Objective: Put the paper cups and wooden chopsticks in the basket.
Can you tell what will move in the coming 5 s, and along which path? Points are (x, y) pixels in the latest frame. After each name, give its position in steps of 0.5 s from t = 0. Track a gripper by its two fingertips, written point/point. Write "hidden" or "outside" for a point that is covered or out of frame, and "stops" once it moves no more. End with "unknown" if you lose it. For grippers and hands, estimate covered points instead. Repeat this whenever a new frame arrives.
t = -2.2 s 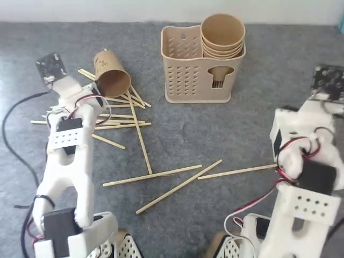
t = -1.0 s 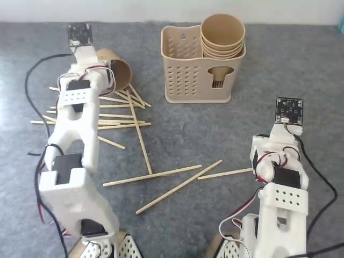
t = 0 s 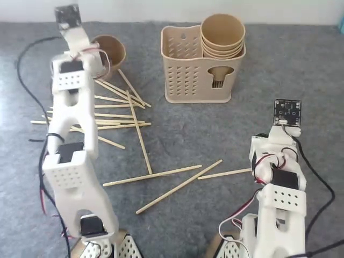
brown paper cup: (108, 56) (113, 46) (146, 15) (210, 15) (218, 12) (220, 22) (223, 32) stops
left gripper: (92, 58)/(99, 55) (97, 35)/(102, 33) (120, 8)/(126, 5) (182, 6)/(188, 3) (193, 5)/(199, 3) (181, 8)/(199, 2) (157, 17)/(187, 7) (98, 55)/(123, 44) (59, 94)/(81, 82) (53, 134)/(71, 123) (56, 132)/(72, 123)
right gripper: (256, 139)/(266, 136) (256, 139)/(266, 136) (255, 139)/(266, 136) (253, 139)/(263, 136) (251, 139)/(261, 135) (250, 139)/(261, 136) (248, 143)/(259, 139) (238, 158)/(250, 152) (227, 172)/(238, 164) (214, 187)/(221, 173) (212, 183)/(217, 170)

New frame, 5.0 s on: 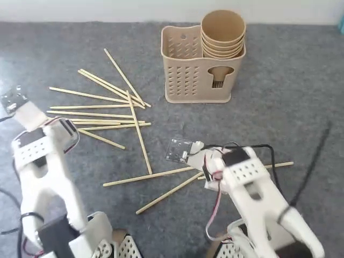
wooden chopstick: (246, 170) (242, 147) (238, 123) (234, 99) (223, 58) (205, 28) (189, 32) (173, 51) stops
left gripper: (56, 132)/(72, 123) (56, 131)/(72, 121) (56, 130)/(72, 120) (56, 129)/(72, 119) (56, 129)/(72, 119) (57, 129)/(73, 119) (58, 129)/(74, 119) (59, 129)/(75, 119) (56, 130)/(71, 120) (50, 132)/(65, 122) (50, 132)/(65, 122)
right gripper: (212, 183)/(217, 170) (217, 153)/(223, 144) (222, 124)/(228, 117) (227, 95)/(233, 91) (230, 40)/(238, 40) (216, 0)/(223, 0) (193, 0)/(201, 0) (201, 32)/(230, 26) (174, 134)/(193, 120) (163, 182)/(174, 166) (162, 182)/(171, 167)

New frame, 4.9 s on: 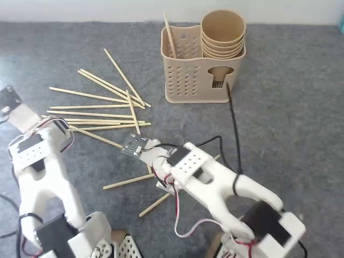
wooden chopstick: (152, 175) (151, 175) (148, 160) (147, 155) (148, 160) (148, 160) (148, 160) hidden hidden (176, 82) (186, 53)
wooden chopstick: (180, 186) (180, 186) (183, 193) (185, 198) stops
wooden chopstick: (139, 132) (138, 131) (134, 127) (133, 125) (133, 126) (133, 126) (133, 126) (138, 117) (152, 95) (165, 73) (190, 37)
wooden chopstick: (83, 132) (83, 132) (83, 132) (83, 132) (83, 132) (83, 132) (83, 132) (82, 133) (80, 136) (78, 139) (77, 140)
right gripper: (162, 183)/(172, 167) (160, 178)/(166, 168) (160, 168)/(165, 161) (161, 148)/(165, 143) (162, 118)/(168, 113) (149, 160)/(158, 148) (144, 164)/(153, 153) (147, 151)/(153, 145) (158, 120)/(165, 116) (168, 90)/(176, 88) (187, 43)/(195, 43)

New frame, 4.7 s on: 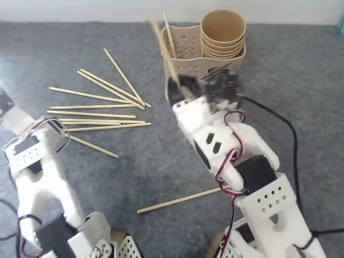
wooden chopstick: (176, 82) (193, 34) (181, 44) (169, 81) (159, 111) stops
wooden chopstick: (170, 64) (203, 19) (190, 3) (183, 27) (177, 47) (175, 52) stops
wooden chopstick: (105, 127) (105, 127) (105, 127) (105, 127) (105, 127) (105, 127) (105, 127) (101, 139) (96, 159) stops
wooden chopstick: (77, 140) (77, 140) (77, 140) (77, 140) (77, 140) (77, 140) (77, 140) (76, 143) (74, 148) (71, 134) (70, 52)
left gripper: (45, 132)/(60, 121) (45, 132)/(60, 121) (46, 131)/(61, 121) (47, 131)/(62, 121) (50, 130)/(65, 120) (56, 130)/(72, 121) (55, 135)/(71, 124) (57, 137)/(68, 128) (59, 138)/(63, 134) (52, 118)/(56, 114) (46, 27)/(52, 24)
right gripper: (173, 78)/(181, 76) (197, 20)/(205, 20) (185, 0)/(192, 0) (185, 0)/(199, 0) (190, 11)/(208, 11) (207, 68)/(225, 67) (207, 122)/(223, 118) (203, 144)/(218, 138) (202, 154)/(216, 147) stops

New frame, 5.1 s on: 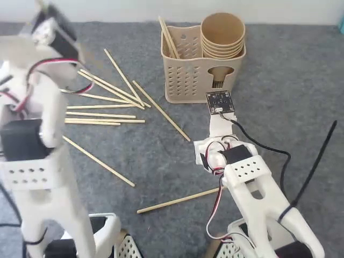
wooden chopstick: (70, 35) (148, 0) hidden (177, 47) (177, 49) stops
left gripper: (45, 9)/(51, 5) (128, 0)/(134, 0) (159, 0)/(165, 0) (153, 0)/(185, 1) (101, 39)/(126, 36) (38, 89)/(47, 79) (3, 134)/(19, 123) (37, 156)/(49, 144) (47, 158)/(61, 147) (48, 159)/(62, 148) (51, 160)/(65, 150)
right gripper: (202, 155)/(216, 148) (202, 155)/(216, 148) (202, 155)/(216, 148) (202, 155)/(216, 148) (195, 172)/(208, 163) (187, 193)/(197, 181) (183, 207)/(191, 192) (182, 204)/(190, 191) (183, 207)/(190, 195) (187, 209)/(191, 196) (190, 206)/(193, 196)

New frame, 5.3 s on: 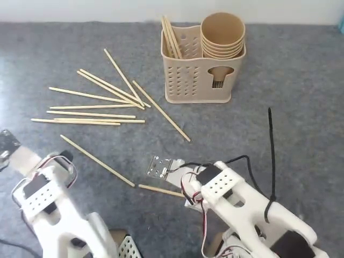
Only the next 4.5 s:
wooden chopstick: (188, 196) (183, 180) (178, 166) (178, 163) (186, 105) (216, 46) (200, 25) hidden hidden (191, 68)
wooden chopstick: (97, 161) (97, 161) (97, 161) (96, 161) (93, 158) (75, 132) (63, 128) (61, 120) (66, 102) (108, 37)
left gripper: (54, 161)/(68, 152) (65, 153)/(80, 142) (71, 144)/(88, 133) (67, 141)/(76, 134) (65, 137)/(70, 133) (40, 99)/(45, 95) (26, 100)/(31, 96) (23, 95)/(28, 91) (24, 74)/(29, 70) (81, 18)/(87, 16)
right gripper: (191, 200)/(193, 194) (190, 188)/(193, 183) (189, 176)/(192, 172) (188, 174)/(192, 169) (191, 127)/(198, 124) (206, 57)/(214, 57) (192, 16)/(199, 16) (187, 11)/(194, 10) (198, 32)/(206, 30) (229, 92)/(237, 90)

